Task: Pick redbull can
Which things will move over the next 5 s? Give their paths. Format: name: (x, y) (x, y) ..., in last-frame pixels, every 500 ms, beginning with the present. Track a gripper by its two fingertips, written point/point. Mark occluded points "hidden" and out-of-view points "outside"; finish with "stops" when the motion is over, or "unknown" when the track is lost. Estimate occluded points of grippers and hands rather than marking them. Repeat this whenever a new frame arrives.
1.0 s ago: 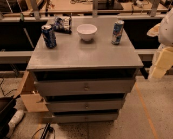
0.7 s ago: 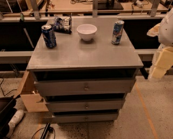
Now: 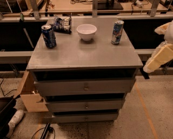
robot gripper: (146, 70)/(156, 31) (138, 66)/(157, 37) (132, 57)/(155, 31) (127, 50)/(153, 26) (123, 46)/(149, 26) (115, 44)/(140, 25) (113, 40)/(137, 25) (112, 36)/(134, 25) (111, 32)/(131, 24) (111, 29)/(126, 24) (113, 27)/(121, 24)

